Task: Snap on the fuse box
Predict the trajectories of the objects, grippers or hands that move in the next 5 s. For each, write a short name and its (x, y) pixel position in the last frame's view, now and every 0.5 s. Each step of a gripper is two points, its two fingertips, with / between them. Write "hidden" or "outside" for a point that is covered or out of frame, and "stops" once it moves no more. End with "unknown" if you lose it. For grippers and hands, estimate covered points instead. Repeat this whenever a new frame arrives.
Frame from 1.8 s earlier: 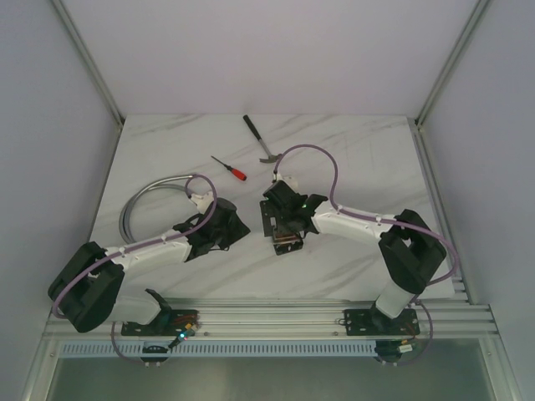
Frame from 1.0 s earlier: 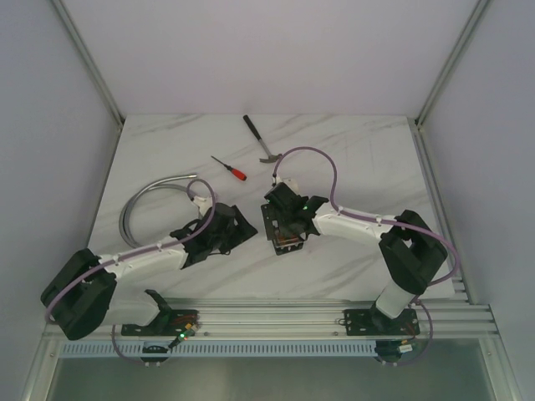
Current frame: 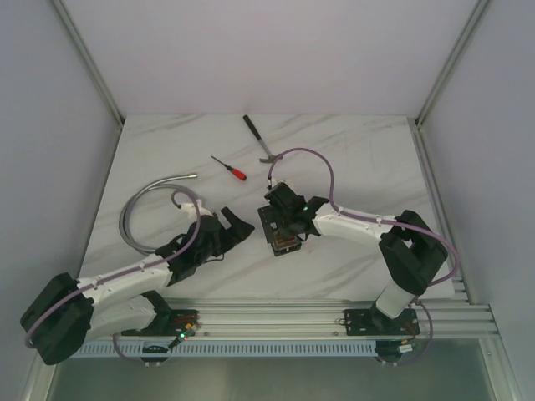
robot's left gripper: (233, 239)/(252, 226) (247, 231)/(265, 223) (254, 228)/(271, 221) (257, 226)/(273, 219) (257, 226)/(273, 219) (256, 226)/(273, 219) (248, 229)/(266, 221) (255, 244)/(272, 239) (262, 247)/(276, 242) (266, 245)/(276, 242) (261, 240)/(273, 235)
robot's right gripper: (270, 236)/(295, 228) (269, 237)/(294, 228) (271, 237)/(296, 227) (269, 236)/(294, 226) (268, 234)/(293, 225) (270, 233)/(295, 224) (271, 233)/(295, 222) (285, 230)/(302, 224) (288, 242)/(296, 239) (286, 245)/(298, 241) (286, 234)/(299, 231)

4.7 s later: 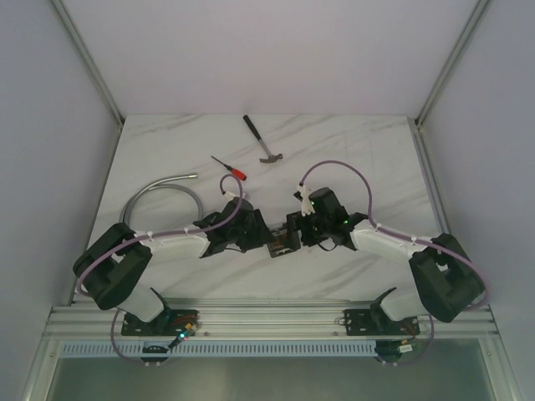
robot's left gripper: (262, 244)/(274, 239) (264, 240)/(274, 236) (266, 239)/(274, 237) (265, 229)/(276, 226) (253, 218)/(272, 214) (267, 237)/(283, 235) (266, 237)/(281, 234) (264, 229)/(280, 226) (266, 225)/(283, 223) stops
robot's right gripper: (285, 244)/(301, 239) (285, 235)/(294, 233) (288, 236)/(293, 235) (288, 233)/(298, 231) (297, 227)/(308, 225) (291, 242)/(295, 241) (289, 241)/(292, 241) (292, 229)/(300, 229) (293, 218)/(297, 219) stops

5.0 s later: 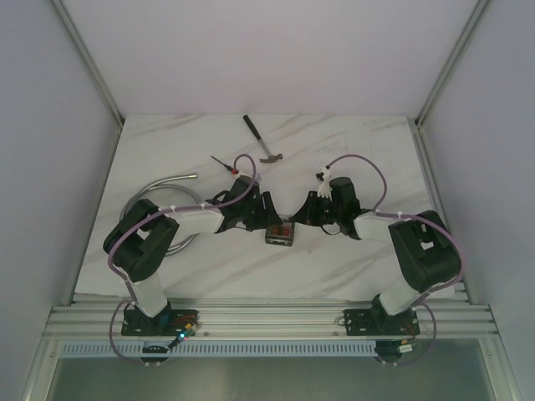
robot's left gripper: (269, 227)/(282, 224) (265, 231)/(280, 227) (189, 193)/(212, 181) (158, 205)/(180, 190) (233, 214)/(250, 209) (261, 217)/(273, 214) (267, 224)/(274, 222) (268, 218)/(271, 216) (255, 221)/(266, 217) (168, 202)/(191, 187) (144, 208)/(170, 199)
robot's right gripper: (292, 221)/(295, 221) (296, 225)/(305, 224) (348, 192)/(376, 200) (364, 194)/(392, 202) (354, 197)/(382, 201) (320, 197)/(343, 195) (290, 232)/(298, 231) (286, 228)/(292, 228) (295, 208)/(311, 204) (363, 196)/(392, 202) (367, 198)/(394, 203)

